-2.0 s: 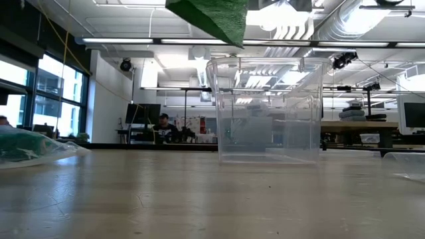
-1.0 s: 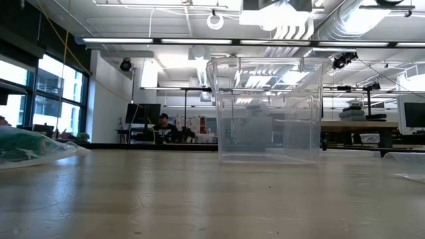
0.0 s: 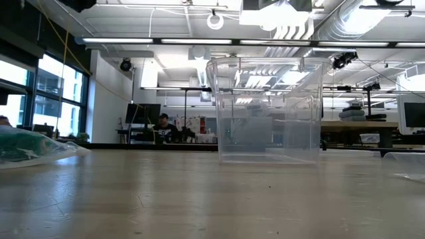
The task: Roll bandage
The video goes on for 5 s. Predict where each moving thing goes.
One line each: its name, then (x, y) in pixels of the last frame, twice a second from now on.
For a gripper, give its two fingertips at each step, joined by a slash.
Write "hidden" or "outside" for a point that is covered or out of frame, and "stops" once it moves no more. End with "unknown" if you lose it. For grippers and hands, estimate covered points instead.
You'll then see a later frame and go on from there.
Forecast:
green bandage roll: hidden (242, 1) hidden hidden hidden (259, 12) (252, 13) (248, 10) (245, 14) (246, 17) (258, 7)

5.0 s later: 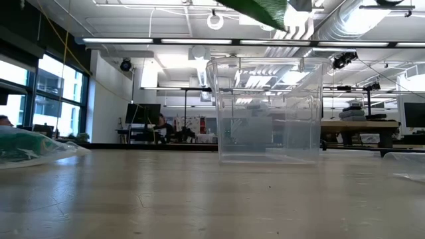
green bandage roll: (258, 7) (248, 4) (266, 3) (283, 2) (294, 2) hidden hidden hidden hidden hidden hidden

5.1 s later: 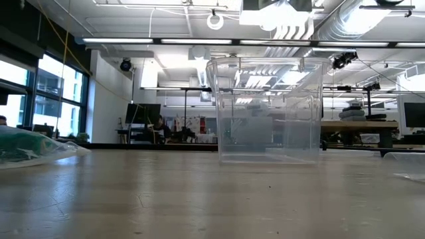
robot's right gripper: outside outside outside outside outside outside (208, 7)/outside outside outside outside outside

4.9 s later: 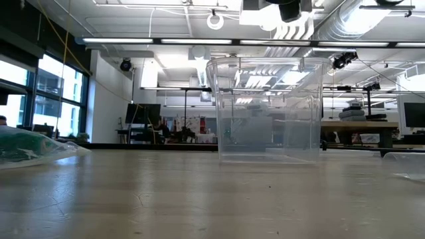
green bandage roll: hidden hidden hidden hidden hidden hidden hidden hidden hidden (158, 32) (191, 58)

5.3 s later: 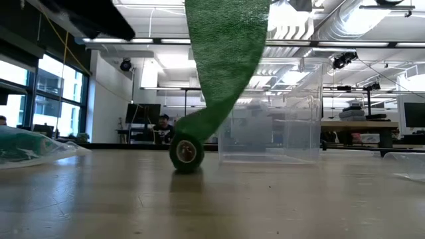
green bandage roll: (215, 78) (227, 81) (179, 88) (161, 82) (153, 89) (136, 111) (130, 154) (129, 163) (129, 162) (125, 155) (120, 149)
robot's left gripper: (137, 37)/(137, 36) (162, 83)/(157, 75) (159, 84)/(150, 77) (63, 128)/(48, 126) (57, 55)/(46, 49) (88, 29)/(85, 20) (112, 53)/(112, 47) (150, 111)/(149, 114) (151, 155)/(147, 160) (134, 112)/(132, 111) (131, 124)/(132, 124)
robot's right gripper: outside outside outside outside (149, 9)/(149, 9) (113, 84)/(113, 84) outside/(116, 35) outside outside/(301, 7) outside (126, 113)/(126, 113)

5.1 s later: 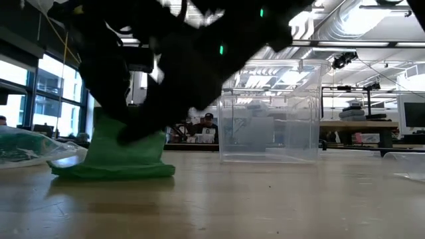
green bandage roll: (120, 147) (108, 166) (112, 180) (132, 185) (122, 194) (95, 190) (88, 174) (98, 160) (106, 159) (113, 157) (120, 155)
robot's left gripper: (129, 128)/(129, 128) (130, 126)/(131, 127) (123, 129)/(123, 130) (137, 131)/(138, 130) (129, 154)/(130, 152) (137, 146)/(137, 146) (134, 144)/(134, 144) (130, 144)/(130, 144) (129, 143)/(129, 145) (125, 143)/(125, 145) (125, 141)/(124, 144)
robot's right gripper: (122, 140)/(123, 139) outside outside outside outside outside (102, 199)/(109, 197) (118, 175)/(127, 171) (143, 148)/(152, 150) (133, 171)/(140, 170) (145, 55)/(151, 65)

